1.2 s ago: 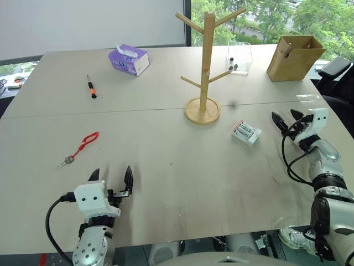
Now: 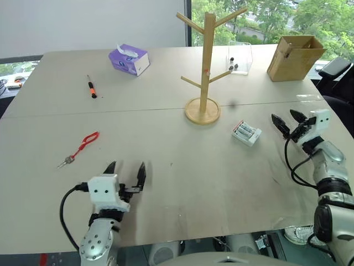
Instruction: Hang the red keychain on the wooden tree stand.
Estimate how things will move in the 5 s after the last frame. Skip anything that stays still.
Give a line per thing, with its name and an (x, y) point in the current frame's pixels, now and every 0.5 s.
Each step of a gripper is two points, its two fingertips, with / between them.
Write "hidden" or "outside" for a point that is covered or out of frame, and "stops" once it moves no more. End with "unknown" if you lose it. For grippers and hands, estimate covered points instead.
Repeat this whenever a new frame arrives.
white battery charger: (247, 133) (247, 133) (247, 133) (253, 124) (262, 113) (270, 101) (293, 100) (294, 104) (297, 105) stops
left gripper: (116, 161)/(143, 162) (173, 165)/(190, 189) (185, 164)/(201, 191) (186, 160)/(203, 186) (187, 157)/(205, 181) (187, 153)/(206, 177) (185, 152)/(205, 176) (158, 141)/(181, 155) (103, 135)/(128, 144) (72, 144)/(97, 153) (74, 148)/(93, 156)
right gripper: (272, 114)/(290, 109) (254, 137)/(268, 124) (249, 139)/(262, 125) (252, 129)/(265, 117) (257, 117)/(270, 108) (262, 106)/(275, 99) (285, 101)/(297, 98) (263, 134)/(271, 119) (242, 156)/(246, 130) (235, 164)/(237, 136) (234, 165)/(238, 137)

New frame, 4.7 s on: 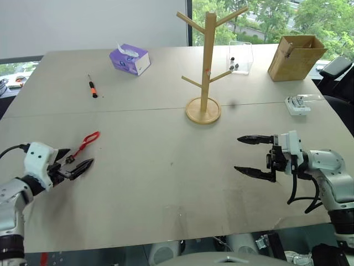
red keychain with keys: (80, 149) (81, 148) (82, 148) (92, 145) (125, 120) (163, 100) (188, 91) (206, 81) (207, 81) (208, 83) (207, 85)
left gripper: (70, 149)/(94, 158) (76, 148)/(93, 155) (82, 147)/(92, 151) (93, 144)/(98, 146) (122, 124)/(125, 125) (159, 105)/(163, 107) (185, 96)/(189, 98) (201, 87)/(205, 89) (201, 86)/(205, 87) (193, 84)/(208, 89) (176, 88)/(201, 95)
right gripper: (234, 167)/(237, 139) (234, 164)/(238, 136) (234, 160)/(240, 133) (237, 154)/(243, 127) (250, 127)/(259, 103) (269, 96)/(278, 71) (270, 95)/(279, 70) (270, 95)/(279, 69) (271, 96)/(281, 70) (270, 97)/(280, 72) (265, 96)/(280, 75)

